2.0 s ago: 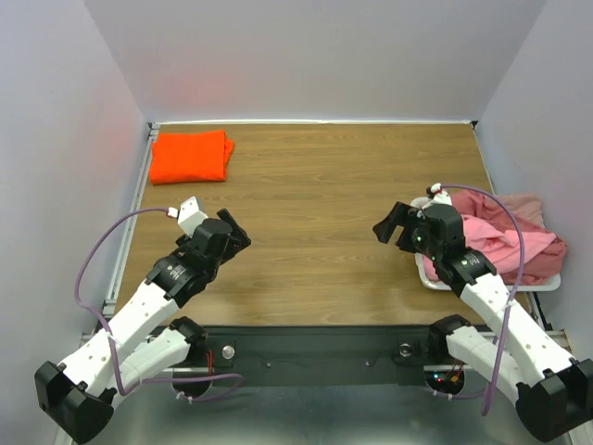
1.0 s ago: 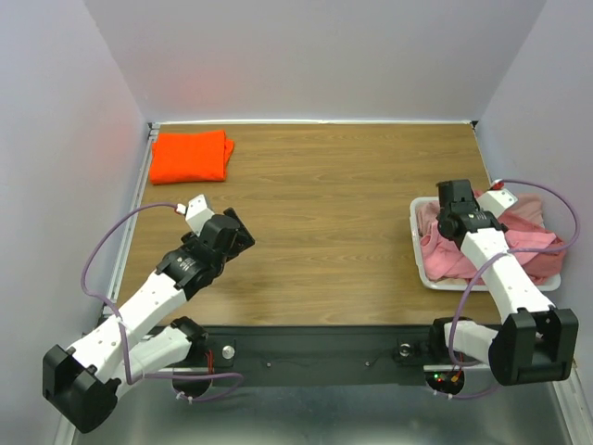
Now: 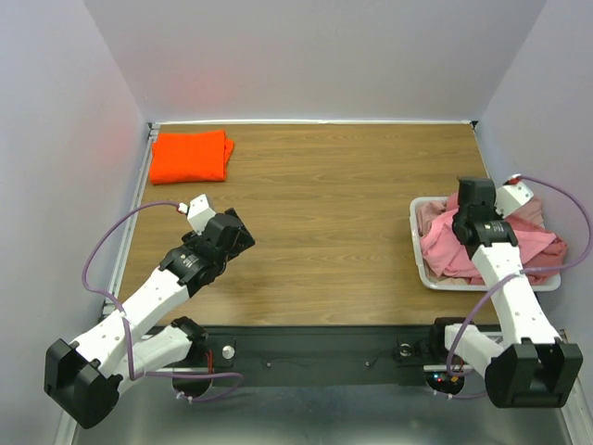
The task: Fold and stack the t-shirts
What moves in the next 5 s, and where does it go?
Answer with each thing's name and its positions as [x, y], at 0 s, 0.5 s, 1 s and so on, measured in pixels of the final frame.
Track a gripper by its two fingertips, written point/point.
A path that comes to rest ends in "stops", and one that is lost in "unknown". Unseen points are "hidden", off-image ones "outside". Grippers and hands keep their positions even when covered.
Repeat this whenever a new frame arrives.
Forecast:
light pink t-shirt: [480, 243] [469, 181] [356, 118] [286, 146] [296, 207] [298, 219] [298, 219] [298, 219] [298, 219] [288, 215] [285, 215]
robot's left gripper: [218, 250]/[246, 234] [218, 249]/[246, 233] [216, 247]/[244, 231] [208, 254]/[234, 233] [214, 262]/[240, 241] [224, 258]/[249, 239] [219, 225]/[241, 207] [229, 203]/[242, 194] [238, 193]/[238, 193] [229, 188]/[229, 188] [173, 162]/[173, 162]
robot's right gripper: [474, 219]/[474, 219] [470, 119]/[471, 119] [330, 52]/[330, 52] [339, 146]/[348, 148] [355, 175]/[379, 182] [330, 223]/[358, 221] [338, 252]/[366, 251] [336, 256]/[358, 257] [335, 249]/[350, 250] [351, 229]/[351, 229] [396, 168]/[396, 168]

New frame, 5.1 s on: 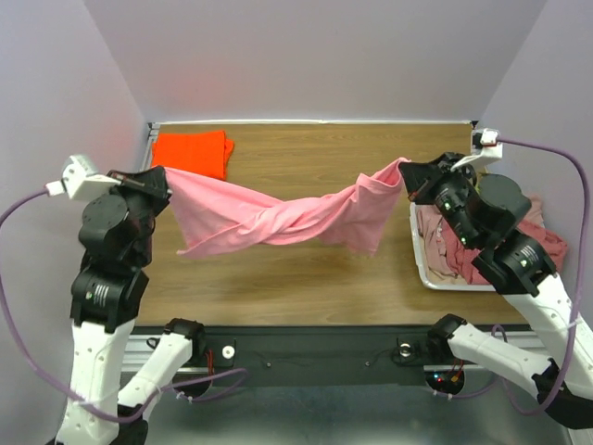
light pink t-shirt: [285, 216] [291, 221] [299, 216] [299, 216] [299, 216] [299, 216] [299, 217] [297, 218] [295, 212] [293, 204] [287, 203]
robot's left gripper: [161, 166]/[161, 166] [186, 170]/[186, 170] [196, 194]/[218, 174] [195, 256]/[215, 232] [217, 263]/[231, 243] [225, 250]/[225, 250] [213, 243]/[213, 243] [213, 244]/[213, 244] [209, 235]/[209, 235] [164, 169]/[164, 169] [147, 169]/[147, 169]
robot's right gripper: [403, 162]/[403, 162] [379, 163]/[379, 163] [353, 150]/[371, 152] [350, 177]/[379, 180] [358, 222]/[386, 227] [350, 236]/[379, 240] [365, 248]/[380, 251] [369, 249]/[372, 250] [374, 227]/[374, 227] [429, 151]/[429, 151] [447, 147]/[447, 147]

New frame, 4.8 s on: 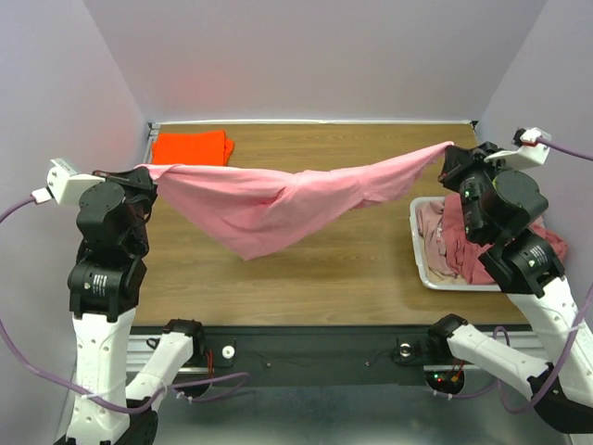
light pink t-shirt: [283, 198] [293, 211] [294, 221] [291, 225] [291, 226] [291, 226] [291, 226] [297, 223] [314, 211] [285, 217] [305, 253]
robot's left gripper: [145, 167]/[145, 167] [144, 171]/[144, 171] [164, 151]/[164, 151] [203, 167]/[218, 152] [218, 253]/[241, 232] [225, 279]/[246, 261] [231, 271]/[243, 261] [239, 262]/[239, 262] [194, 167]/[194, 167] [107, 150]/[107, 150] [81, 167]/[81, 167]
robot's right gripper: [451, 145]/[451, 145] [437, 154]/[437, 154] [423, 153]/[423, 153] [403, 165]/[403, 165] [399, 181]/[399, 181] [399, 189]/[399, 189] [401, 192]/[401, 192] [403, 191]/[403, 191] [431, 151]/[431, 151] [495, 122]/[495, 122] [535, 130]/[535, 130]

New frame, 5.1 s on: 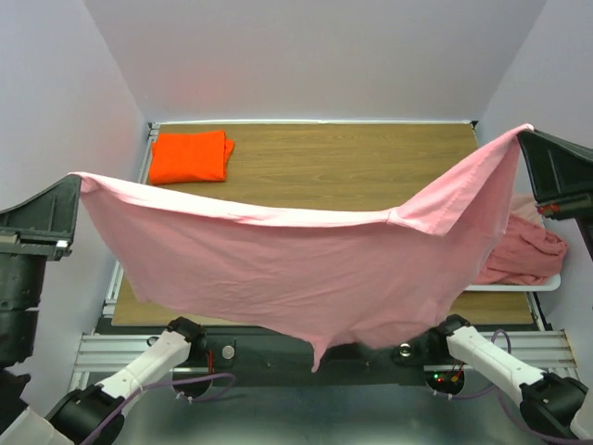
light pink t-shirt: [313, 261] [311, 263] [302, 241] [296, 225] [309, 192] [306, 247] [302, 256] [295, 243] [295, 234] [293, 240] [293, 244]
robot's left gripper: [90, 165]/[90, 165] [195, 157]/[195, 157] [210, 169]/[210, 169] [206, 160]/[206, 160] [147, 146]/[147, 146] [54, 196]/[54, 196] [142, 148]/[142, 148] [201, 184]/[201, 184] [205, 181]/[205, 181] [195, 190]/[195, 190] [186, 199]/[186, 199]
robot's right gripper: [523, 122]/[523, 122] [400, 120]/[400, 120] [374, 126]/[374, 126] [375, 132]/[375, 132] [448, 117]/[448, 117] [537, 154]/[537, 154] [433, 93]/[433, 93] [366, 141]/[366, 141] [363, 145]/[363, 145] [377, 164]/[377, 164] [384, 182]/[384, 182]

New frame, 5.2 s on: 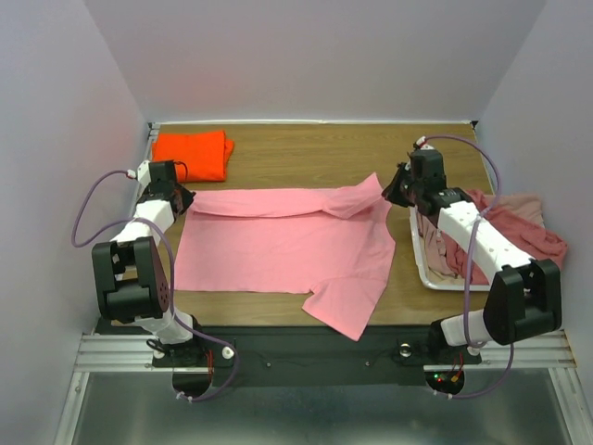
light pink t-shirt: [293, 246] [293, 248] [293, 248] [293, 248] [295, 244] [298, 236] stops
robot's left gripper: [187, 201]/[187, 201] [190, 224]/[191, 223] [169, 219]/[185, 197] [199, 214]/[217, 195] [193, 207]/[210, 188] [194, 207]/[211, 188] [172, 218]/[188, 194] [185, 287]/[201, 259] [187, 288]/[200, 263] [194, 274]/[194, 274] [197, 273]/[197, 273]
robot's right gripper: [385, 193]/[385, 193] [380, 233]/[385, 235] [368, 215]/[387, 222] [343, 197]/[368, 204] [348, 188]/[373, 196] [351, 175]/[376, 180] [343, 173]/[371, 174] [350, 216]/[378, 219] [352, 212]/[380, 216] [354, 216]/[383, 222] [340, 276]/[370, 273]

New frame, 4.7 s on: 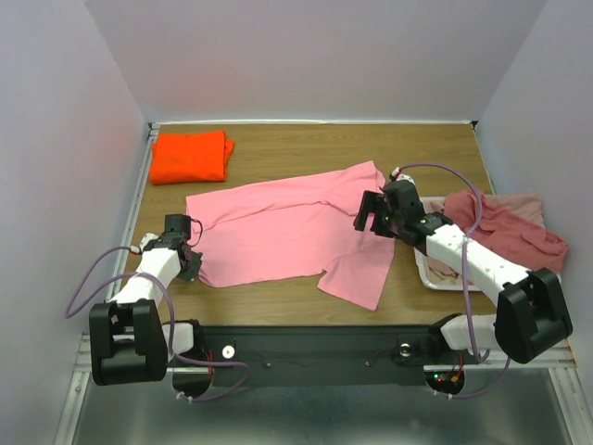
light pink t-shirt: [299, 235] [299, 235] [299, 235] [299, 231] [292, 224] [292, 215] [294, 210] [294, 209] stops
robot's left gripper: [195, 273]/[195, 273] [197, 273]/[197, 273] [198, 273]/[198, 273] [198, 272]/[198, 272] [203, 261]/[203, 261] [202, 244]/[202, 244] [198, 232]/[198, 232] [197, 223]/[197, 223] [193, 223]/[193, 223] [196, 225]/[196, 225] [195, 218]/[195, 218]
robot's right gripper: [355, 223]/[384, 228] [347, 295]/[377, 290] [364, 301]/[369, 300] [362, 278]/[362, 278] [362, 227]/[362, 227] [363, 199]/[363, 199] [364, 183]/[364, 183] [365, 179]/[365, 179] [367, 180]/[367, 180] [366, 176]/[366, 176] [367, 172]/[367, 172]

